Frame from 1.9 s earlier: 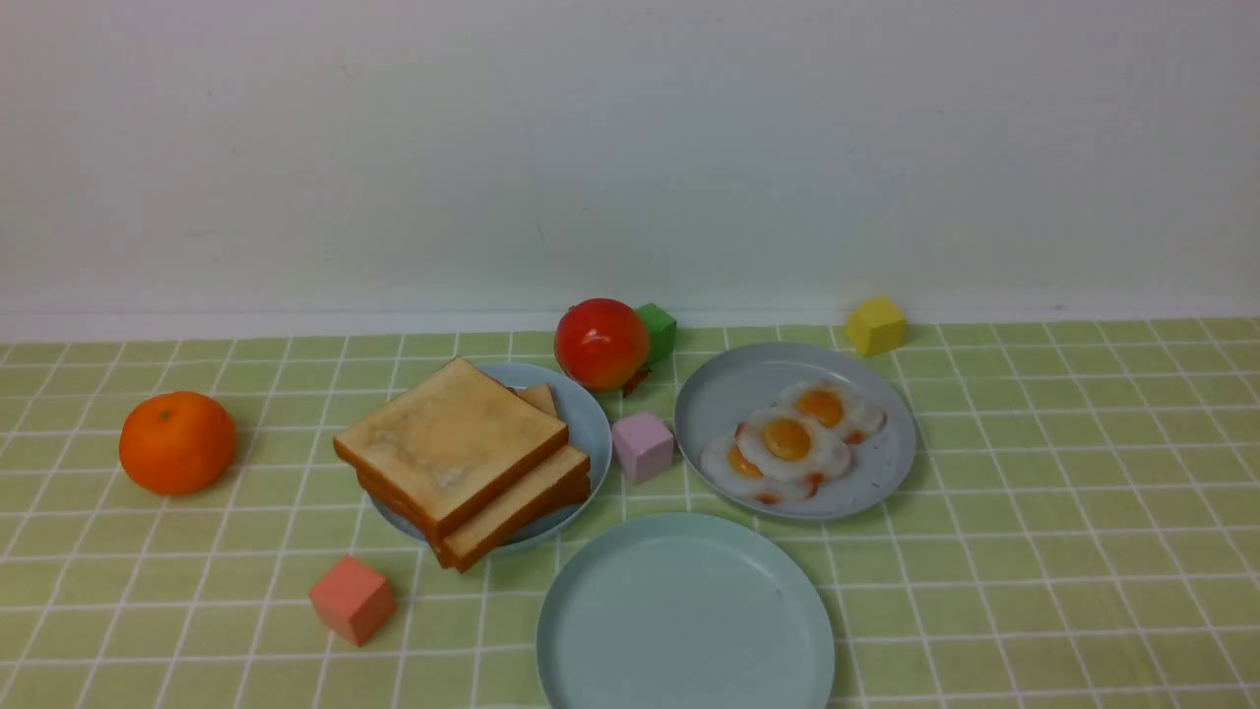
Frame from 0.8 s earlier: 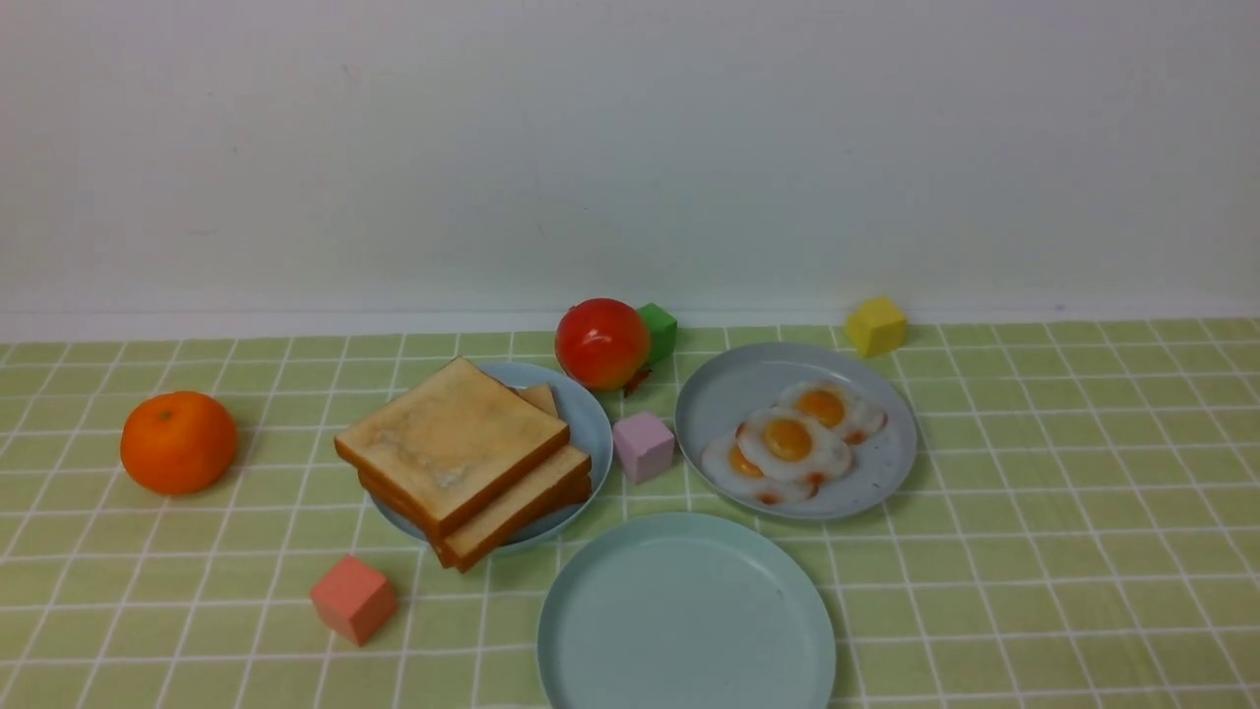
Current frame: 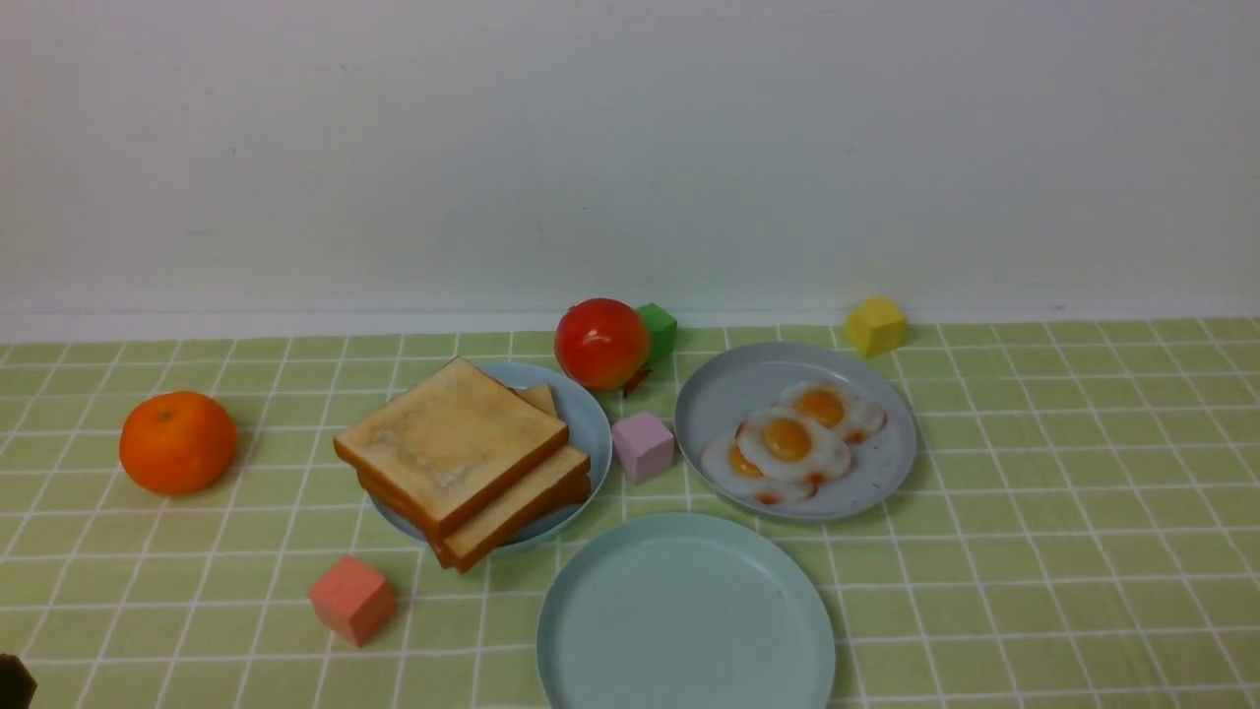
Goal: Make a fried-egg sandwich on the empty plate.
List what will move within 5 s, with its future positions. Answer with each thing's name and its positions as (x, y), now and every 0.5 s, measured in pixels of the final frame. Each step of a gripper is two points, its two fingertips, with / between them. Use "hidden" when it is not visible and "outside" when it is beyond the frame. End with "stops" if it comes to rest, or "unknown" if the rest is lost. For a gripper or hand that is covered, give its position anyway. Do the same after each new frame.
toast slice with grey speckles: (451, 441) (451, 441) (451, 441) (451, 441) (451, 441) (453, 439) (472, 434) (494, 420) (571, 426) (687, 607) (681, 636)
robot's left gripper: outside/(5, 685) outside outside (86, 490)/(134, 457) (324, 447)/(361, 425) (371, 464)/(425, 427) (392, 459)/(410, 446) (395, 405)/(395, 405) (499, 387)/(499, 387) (604, 570)/(612, 566) (578, 466)/(652, 453)
robot's right gripper: outside outside outside outside (1102, 408)/(1142, 415) (1100, 414)/(1141, 421) (1100, 414)/(1141, 421) (1100, 414)/(1140, 421) (1101, 403)/(1141, 410) (1098, 401)/(1138, 408) (998, 408)/(1036, 418)

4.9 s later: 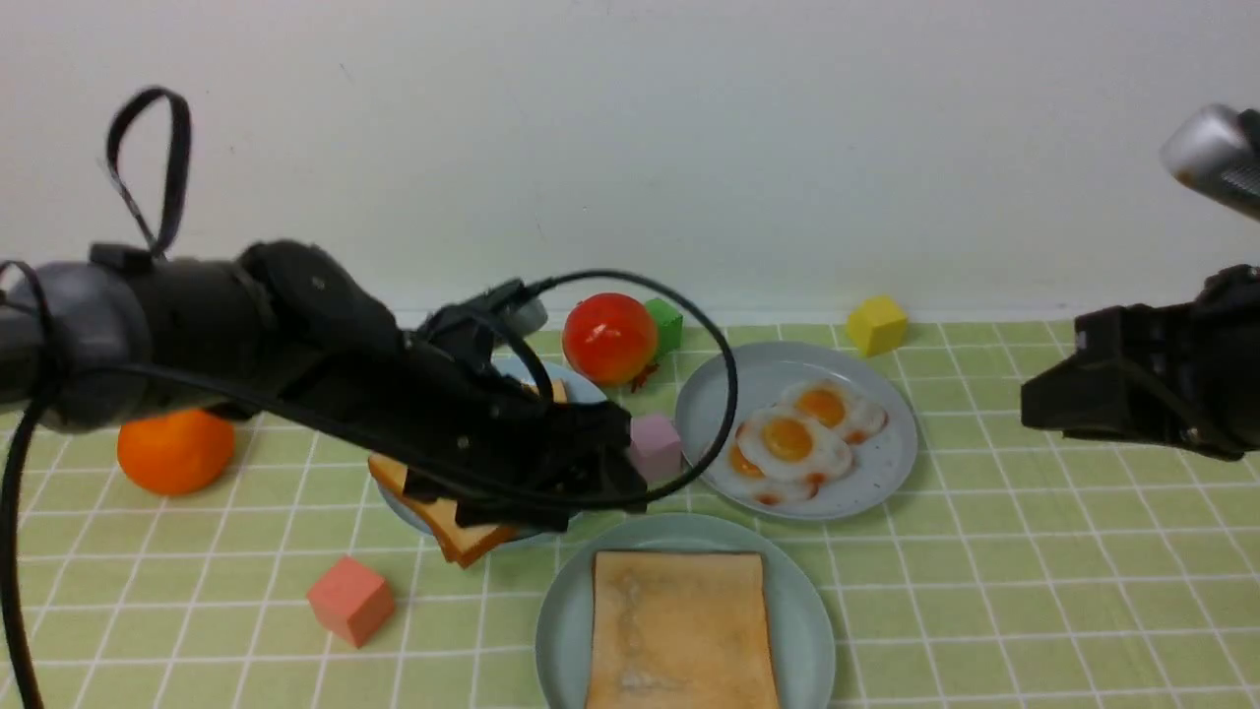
robot's left gripper: (574, 522)/(642, 504) (655, 443)/(668, 448) (670, 492)/(670, 492) (663, 496)/(663, 496) (546, 472)/(546, 472) (363, 596)/(363, 597) (486, 600)/(486, 600) (507, 598)/(507, 598) stops
robot's right gripper: (1021, 406)/(1058, 415) (895, 391)/(941, 406) (827, 432)/(871, 446) (809, 450)/(838, 462) (844, 452)/(844, 452) (846, 405)/(849, 405) (769, 413)/(838, 426) (790, 398)/(862, 441) (777, 402)/(842, 407) (798, 427)/(799, 399) (787, 426)/(790, 401)

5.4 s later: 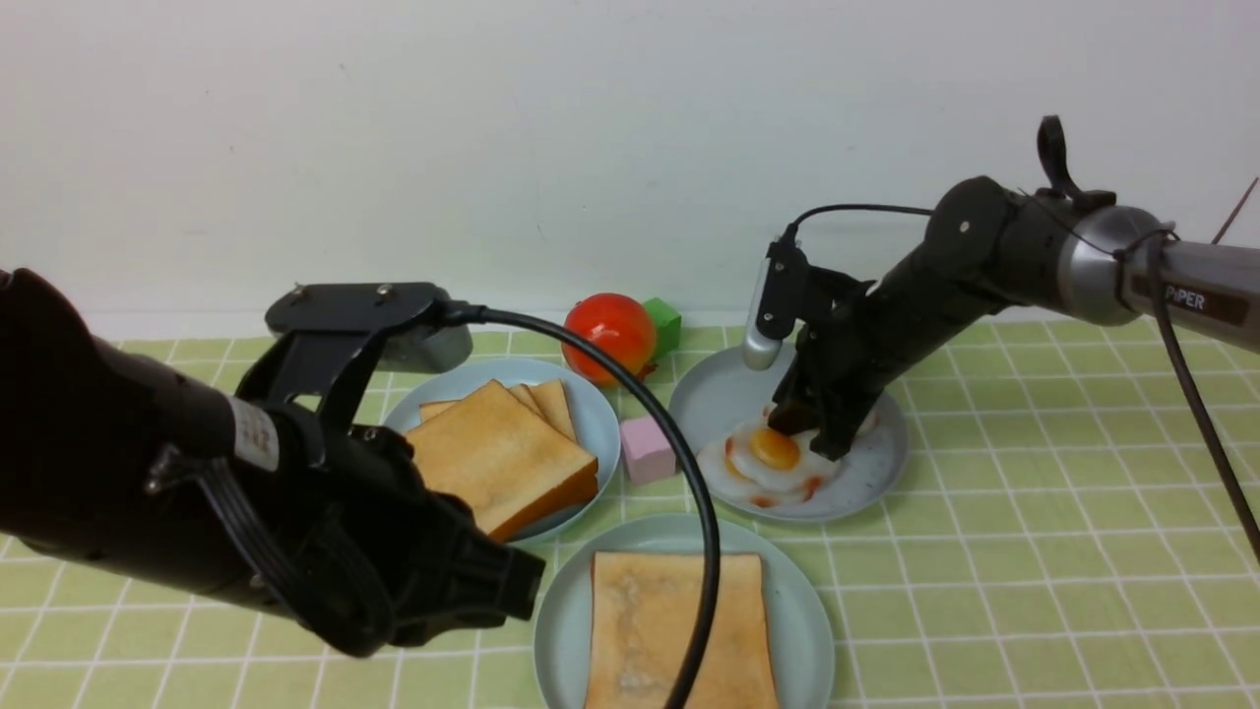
golden toast slice: (484, 471) (484, 471) (484, 471) (484, 471) (484, 471) (484, 471) (484, 471) (484, 471) (488, 463) (593, 526) (680, 615)
fried egg: (782, 455) (784, 459) (784, 435) (709, 561) (681, 654) (681, 654) (681, 654) (681, 654) (681, 654) (681, 654) hidden
robot's left gripper: (497, 599)/(503, 601) (493, 602)/(500, 604) (464, 627)/(471, 629) (381, 559)/(391, 561) (377, 549)/(391, 551) (398, 503)/(409, 498) (355, 499)/(395, 457) (369, 488)/(413, 441) (389, 448)/(396, 441) (506, 427)/(513, 426) (616, 528)/(624, 527)
robot's right gripper: (779, 436)/(782, 411) (783, 434)/(783, 433) (801, 347)/(801, 346) (692, 538)/(693, 537) (717, 530)/(728, 489) (820, 346)/(884, 309) (902, 590)/(969, 539) (864, 543)/(864, 542) (863, 542)/(864, 542) (953, 626)/(956, 621) (944, 602)/(949, 594)

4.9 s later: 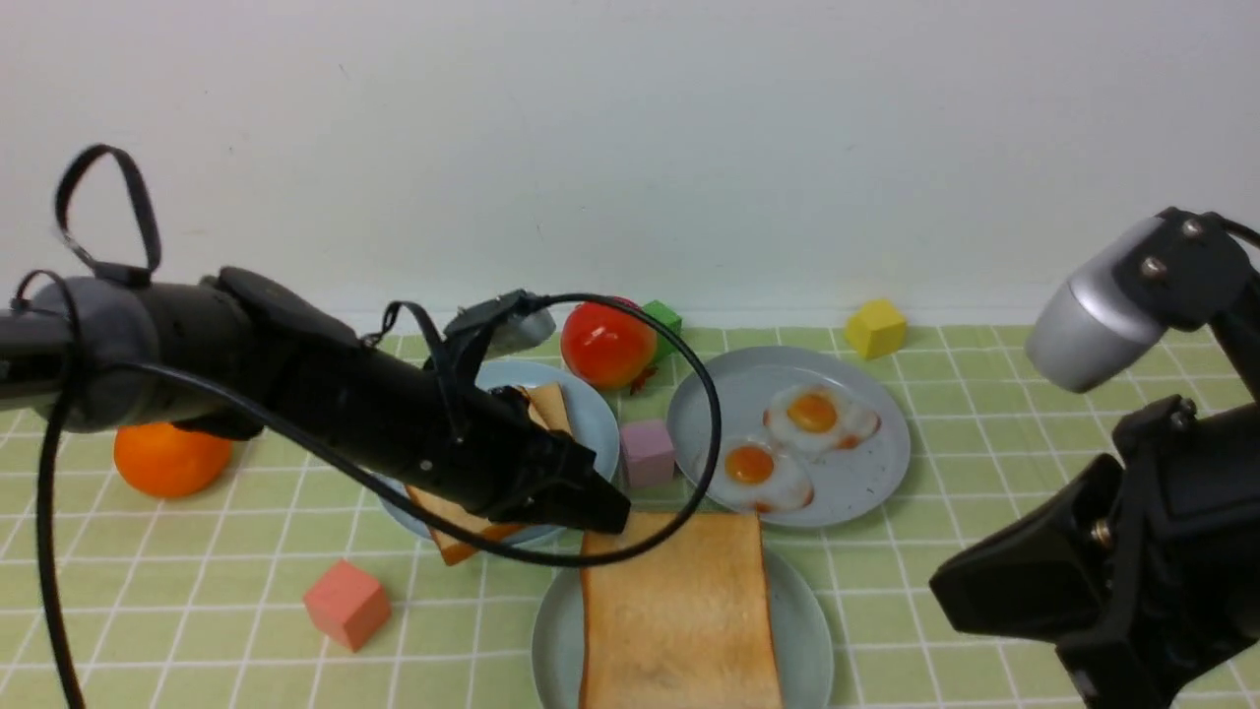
robot's left gripper: (612, 517)/(620, 517) (608, 537)/(625, 537) (539, 431)/(603, 439) (270, 479)/(304, 479) outside outside outside outside stops
robot's right gripper: (944, 602)/(949, 595) (945, 608)/(952, 597) (1002, 606)/(1014, 592) outside outside/(1257, 697) outside/(1258, 696) outside/(1258, 695) outside outside outside outside

